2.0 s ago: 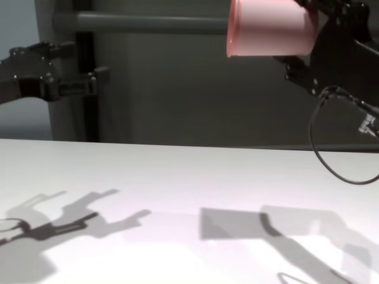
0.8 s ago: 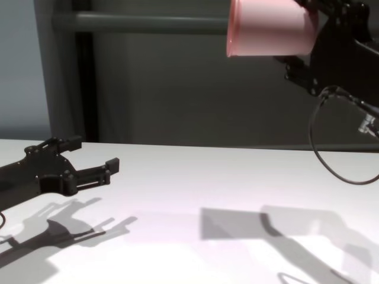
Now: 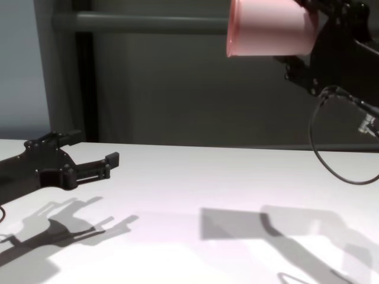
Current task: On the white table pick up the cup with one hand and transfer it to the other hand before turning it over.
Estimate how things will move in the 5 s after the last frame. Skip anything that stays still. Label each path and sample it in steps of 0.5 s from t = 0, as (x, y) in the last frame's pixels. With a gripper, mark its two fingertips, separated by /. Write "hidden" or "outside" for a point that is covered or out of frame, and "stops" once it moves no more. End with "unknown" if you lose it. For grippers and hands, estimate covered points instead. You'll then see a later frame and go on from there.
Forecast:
pink cup: (271, 25) (290, 34) (322, 34) (312, 50) (271, 81) (262, 131) (257, 169) (260, 179) (263, 189) (265, 199) (265, 198)
robot's right gripper: (298, 3)/(282, 54) (314, 10)/(300, 60) (341, 5)/(340, 54) (310, 6)/(331, 42) (265, 53)/(298, 72) (246, 104)/(282, 114) (242, 146)/(278, 150) (246, 174)/(282, 174) (248, 180)/(283, 180) stops

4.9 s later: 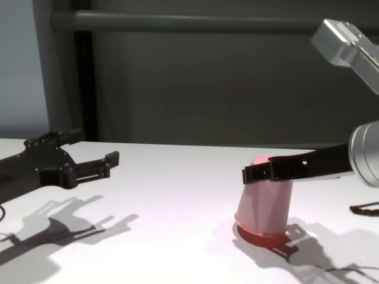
pink cup: (265, 198) (265, 198) (266, 208) stops
robot's right gripper: (247, 178)/(283, 178) (246, 178)/(284, 177) (242, 177)/(288, 177) (242, 177)/(289, 177) (242, 177)/(289, 177) (243, 163)/(290, 163) (252, 107)/(301, 110) (285, 61)/(330, 76) (328, 95)/(372, 109) (338, 137)/outside (340, 158)/outside

